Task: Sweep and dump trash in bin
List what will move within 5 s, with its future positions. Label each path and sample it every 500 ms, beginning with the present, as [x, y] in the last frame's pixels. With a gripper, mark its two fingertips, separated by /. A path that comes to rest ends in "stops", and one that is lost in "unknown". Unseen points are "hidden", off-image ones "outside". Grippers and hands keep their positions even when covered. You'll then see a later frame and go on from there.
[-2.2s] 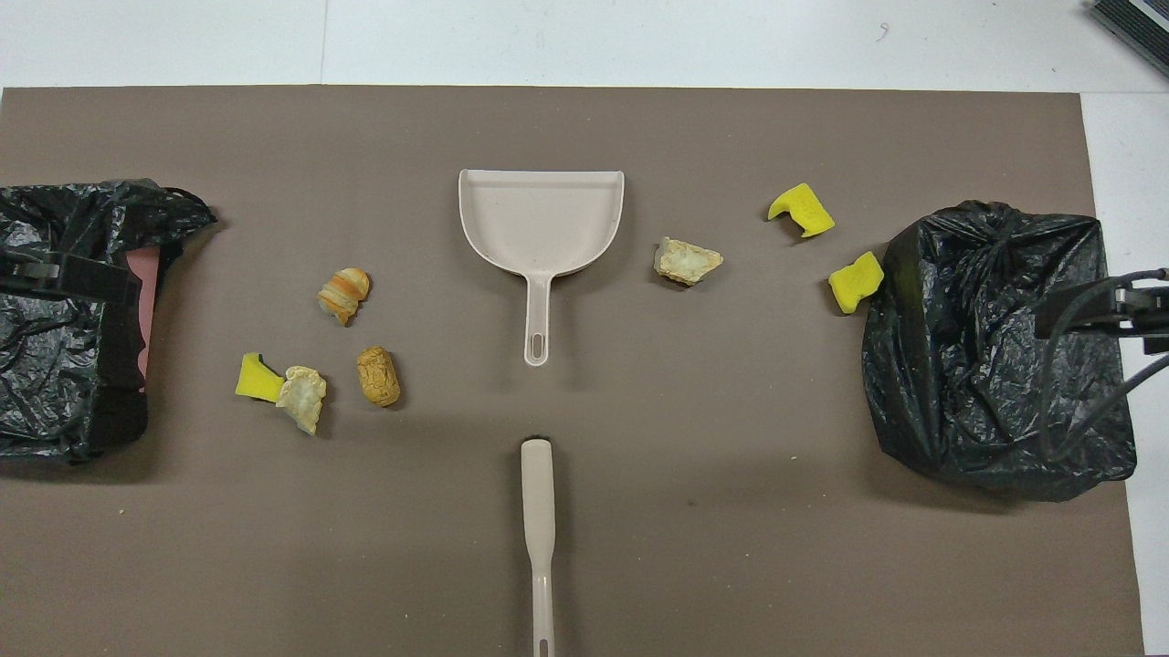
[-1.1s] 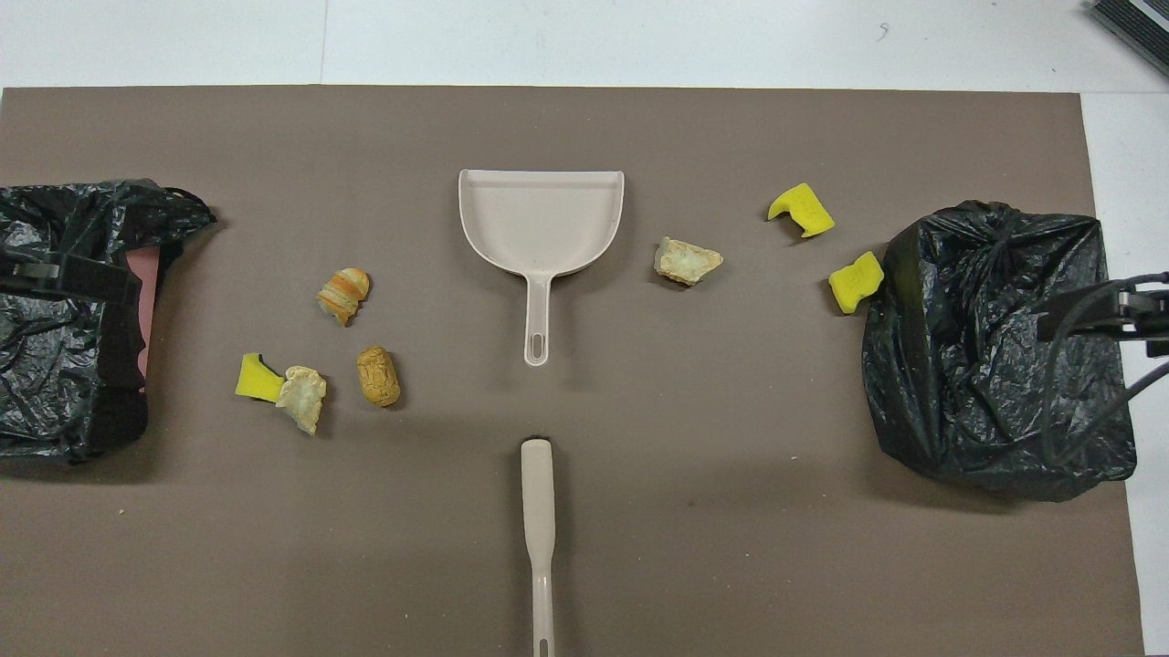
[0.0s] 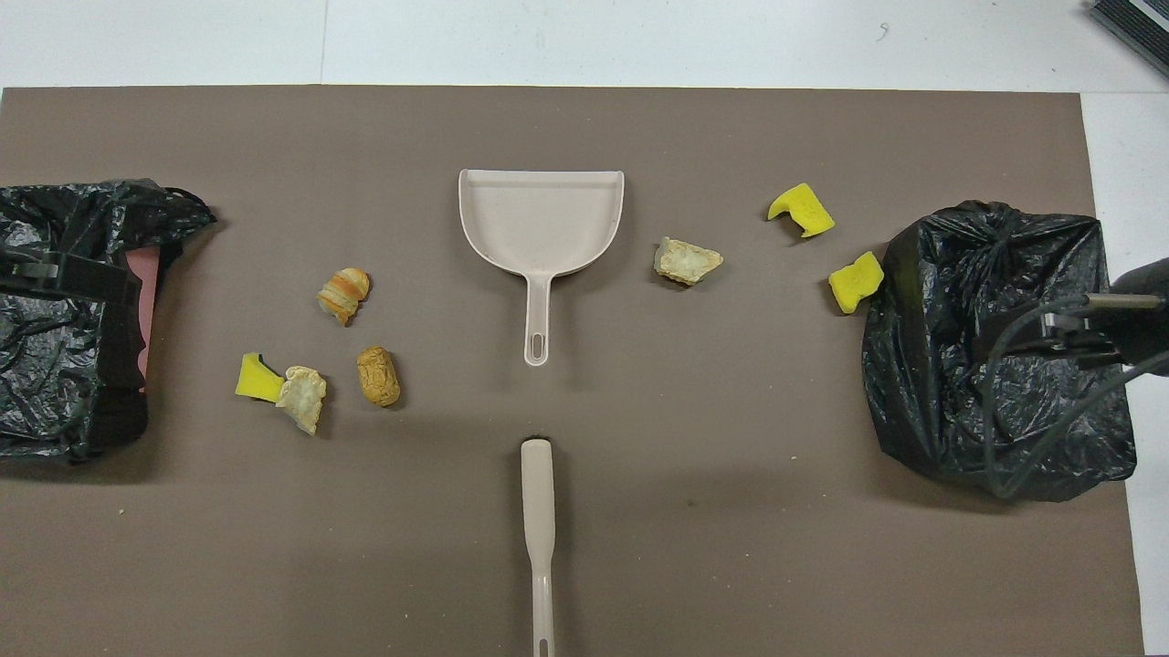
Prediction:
robot's left gripper: [122, 291]/[20, 282] [173, 310]/[76, 297] [314, 378]/[226, 367] [411, 447]/[329, 438] [500, 506]/[426, 497] [501, 508]/[428, 500] [522, 517]/[450, 507] [558, 539]/[487, 530] [569, 585]/[503, 583] [544, 593]/[525, 593] [516, 560]/[497, 562]
robot's right gripper: [1069, 357]/[972, 351] [959, 332]/[868, 330] [842, 292]/[760, 288] [754, 282]/[680, 272] [665, 286]/[595, 274] [605, 266]/[538, 255] [589, 277]/[522, 267] [587, 292]/[522, 287] [572, 310]/[515, 309] [558, 318]/[534, 318] [580, 298]/[558, 297]

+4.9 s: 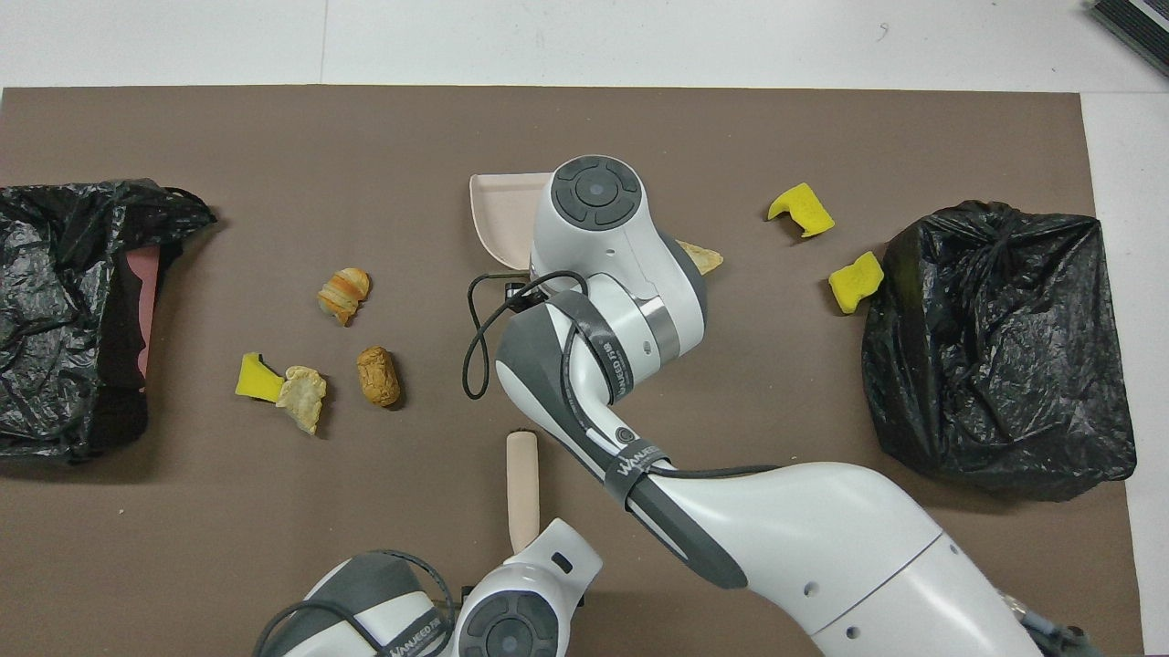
beige dustpan: [553, 243] [570, 225] [601, 199] [599, 227] [606, 293] [591, 374] [581, 398] [578, 413] [563, 418] stops
beige hand brush: [524, 538] [490, 505] [326, 371] [255, 347] [155, 343] [212, 410] [269, 431] [366, 429] [448, 445] [442, 429] [320, 327]
brown oval nugget: [378, 376] [378, 376] [378, 376] [378, 376] [378, 376] [378, 376] [379, 376] [437, 365] [495, 356] [508, 354] [509, 346]
pale bread chunk: [301, 398] [301, 398] hidden [301, 398] [301, 398] [304, 398] [342, 400] [443, 409] [521, 396] [536, 391] [529, 384]
yellow and green sponge wedge: [258, 378] [258, 378] hidden hidden [258, 378] [260, 379] [303, 391] [403, 398] [532, 401] [560, 404] [558, 406]
robot's left gripper: [524, 571]/[505, 572] [462, 493]/[443, 496] [325, 411]/[305, 414] [198, 386]/[175, 390] [174, 411]/[153, 415] [239, 460]/[218, 464] [349, 459]/[330, 464] [434, 481]/[415, 482] [478, 501]/[458, 501] [434, 445]/[413, 446] [305, 363]/[284, 362]
robot's right gripper: [573, 309]/[551, 309] [615, 275]/[591, 273] [656, 292]/[633, 299] [688, 316]/[672, 334] [711, 345]/[704, 369] [685, 371]/[684, 394] [680, 383]/[681, 407] [666, 393]/[668, 416] [657, 392]/[658, 415] [652, 392]/[653, 415] [652, 399]/[651, 422]

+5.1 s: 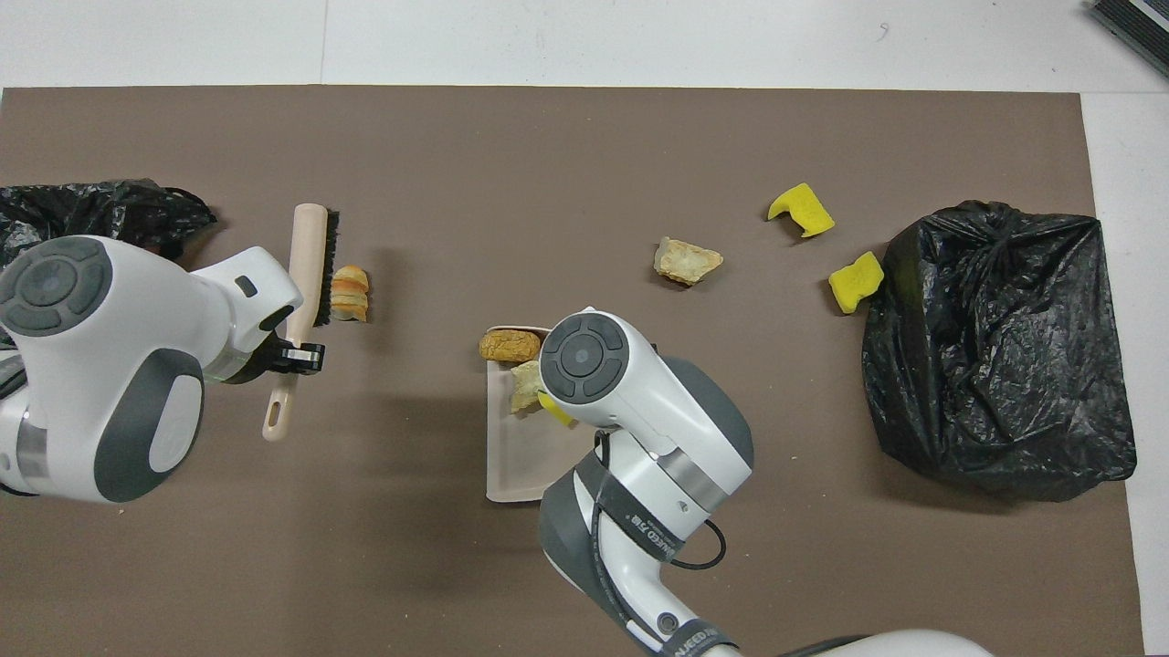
beige dustpan: [557, 414] [557, 416] [555, 416] [556, 416] [560, 415] [570, 406] [613, 378] [675, 351] [813, 332] [997, 325] [1097, 329]
beige hand brush: [299, 310] [279, 306] [281, 333] [353, 385] [465, 434] [459, 434] [425, 443] [423, 463] [477, 514] [519, 556] [523, 557]
small striped croissant: [349, 294] [349, 294] [352, 296] [417, 347] [524, 416] [545, 416] [590, 392] [651, 370] [785, 354] [968, 346] [1065, 349]
brown oval nugget: [510, 345] [512, 345] [513, 343] [517, 344] [534, 345] [543, 337] [582, 312] [637, 286] [765, 266] [949, 256] [1061, 261]
pale bread chunk: [528, 383] [528, 385] [526, 387] [530, 389] [553, 394] [571, 381] [619, 348] [683, 318] [815, 299] [1001, 292] [1111, 301]
yellow and green sponge wedge: [557, 407] [557, 407] hidden hidden [574, 417] [588, 409] [638, 379] [706, 351] [842, 329] [1030, 325] [1136, 336]
robot's left gripper: [289, 357]/[269, 355] [261, 361]/[243, 356] [277, 393]/[260, 386] [365, 451]/[350, 440] [455, 499]/[439, 489] [434, 484]/[416, 475] [418, 488]/[398, 485] [443, 520]/[423, 520] [519, 589]/[500, 589] [527, 605]/[508, 605] [538, 601]/[490, 601]
robot's right gripper: [652, 400]/[651, 423] [650, 410]/[647, 433] [650, 411]/[648, 434] [651, 413]/[649, 435] [657, 412]/[654, 435] [667, 400]/[664, 423] [715, 364]/[714, 388] [841, 315]/[845, 340] [1013, 282]/[1020, 308] outside outside

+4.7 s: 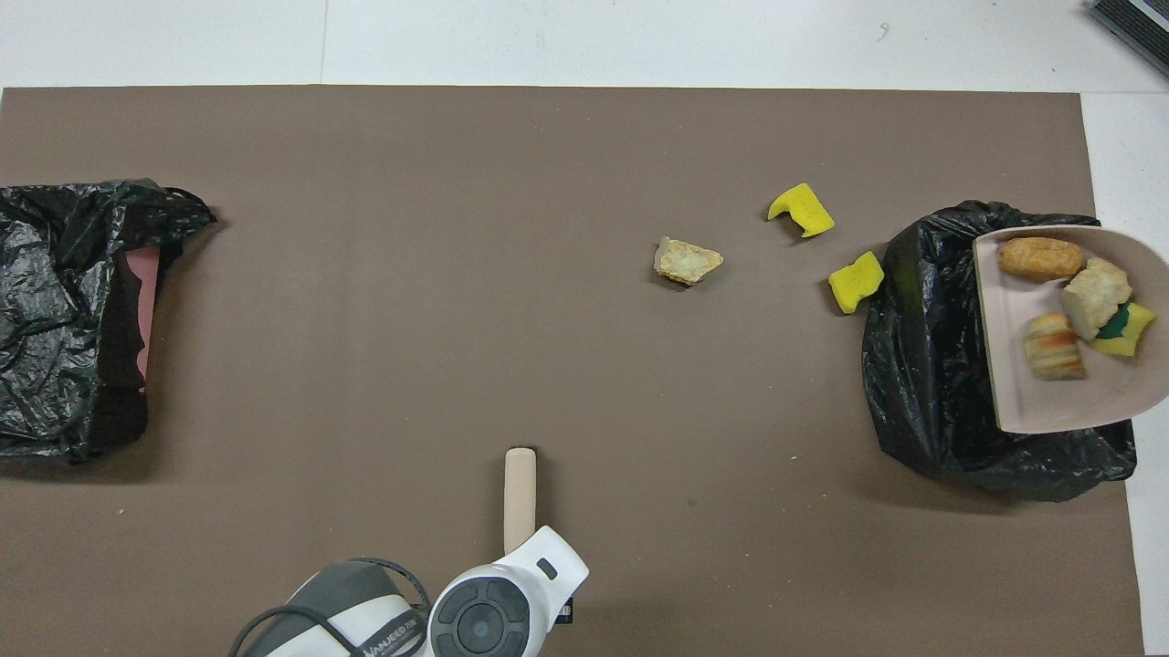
beige dustpan: [1079, 327] [1109, 330] [1126, 370] [1144, 389] [1158, 376] [1057, 350] [942, 309] [828, 269] [733, 248] [623, 234] [559, 234]
small striped croissant: [1054, 345] [1073, 352] [1054, 387] [988, 394] [986, 394] hidden hidden hidden [986, 394] stops
brown oval nugget: [1039, 257] [1076, 264] [1011, 303] [999, 307] [996, 307] hidden hidden hidden [996, 307] stops
pale bread chunk: [1094, 296] [1124, 304] [1079, 336] [1034, 363] [1032, 361] hidden hidden hidden [1032, 361] stops
yellow and green sponge wedge: [1123, 328] [1144, 341] [1120, 362] [1058, 371] [1066, 379] hidden hidden hidden [1067, 380] stops
robot's left gripper: [527, 604]/[507, 604] [548, 577]/[479, 576] [484, 425]/[405, 423] [319, 319]/[226, 310] [157, 291]/[50, 278] [165, 284]/[60, 271] [119, 295]/[10, 287] [59, 299]/outside stops
robot's right gripper: outside outside outside outside outside outside [1035, 346]/[1023, 370] [860, 343]/[839, 356] [706, 346]/[682, 349] [583, 322]/[559, 320] [553, 320]/[524, 316]

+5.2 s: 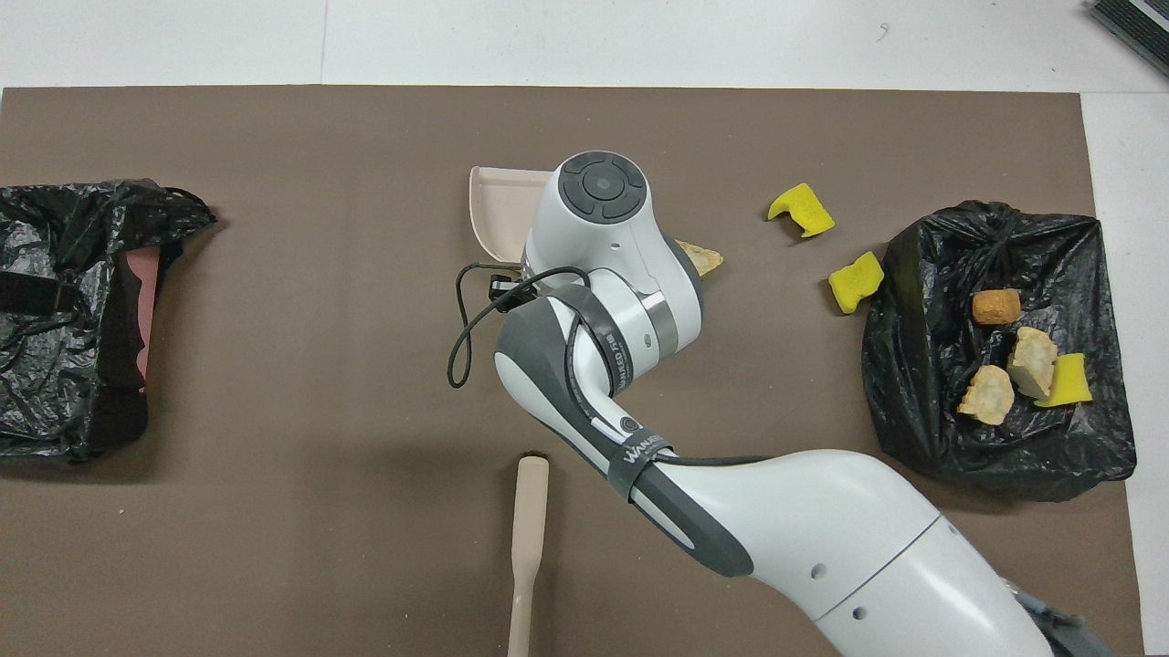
beige hand brush: [526, 558] [526, 558] [526, 558] [526, 558] [526, 558] [528, 558] [596, 526] [706, 468] [770, 425] [871, 363] [851, 354]
robot's left gripper: [60, 297]/outside [60, 298]/outside [96, 278]/outside [314, 249]/[219, 231] [486, 276]/[408, 257] [575, 293]/[505, 279] [586, 307]/[522, 294] [591, 310]/[526, 299] [585, 307]/[521, 297] [572, 307]/[523, 299] [554, 309]/[532, 305]
robot's right gripper: [551, 324]/[498, 318] [556, 391]/[485, 389] [545, 508]/[473, 497] [555, 596]/[485, 587] [544, 617]/[501, 610] [531, 612]/[512, 609] [603, 584]/[583, 580] [723, 513]/[702, 510] [848, 432]/[827, 431] [891, 405]/[870, 405] [862, 393]/[842, 393]

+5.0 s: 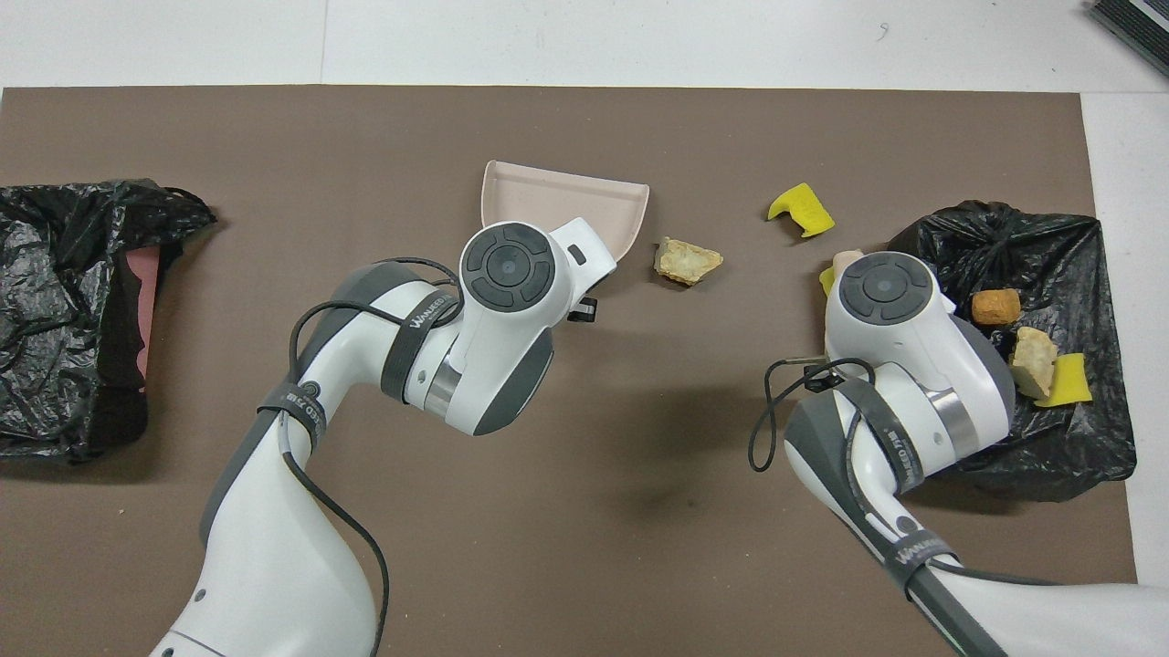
beige dustpan: [557, 241] [546, 242] [506, 238] [459, 251] [451, 272] [471, 290] [480, 296] [487, 300] stops
beige hand brush: [851, 354] [777, 339] [806, 305] [859, 283] [839, 282] [790, 296] [752, 305] [686, 315] [599, 329] [587, 329] [608, 327]
pale bread chunk: [687, 261] [687, 261] [687, 261] [687, 261] [687, 261] [687, 261] [680, 264] [625, 282] [548, 299] [511, 302] [488, 303]
notched yellow sponge piece: [802, 210] [802, 210] [802, 210] [802, 210] [791, 212] [748, 221] [709, 230] [641, 240] [551, 252] [516, 256] [502, 259]
yellow sponge chunk: [842, 281] [751, 285] [756, 285] [756, 285] [756, 285] [740, 289] [715, 295] [653, 312] [563, 336] [520, 346] [495, 350]
robot's left gripper: [554, 308]/[531, 305] [517, 312]/[494, 303] [434, 301]/[415, 286] [356, 297]/[346, 276] [364, 311]/[358, 289] [383, 322]/[378, 300] [390, 327]/[385, 304] stops
robot's right gripper: [860, 393]/[841, 393] [791, 386]/[771, 388] [868, 335]/[847, 339] [893, 311]/[874, 316] [867, 312]/[848, 317] [811, 330]/[793, 334] [754, 342]/[736, 345] [673, 356]/[656, 359] [567, 374]/[550, 375] [585, 370]/[568, 370] [644, 408]/[624, 410]

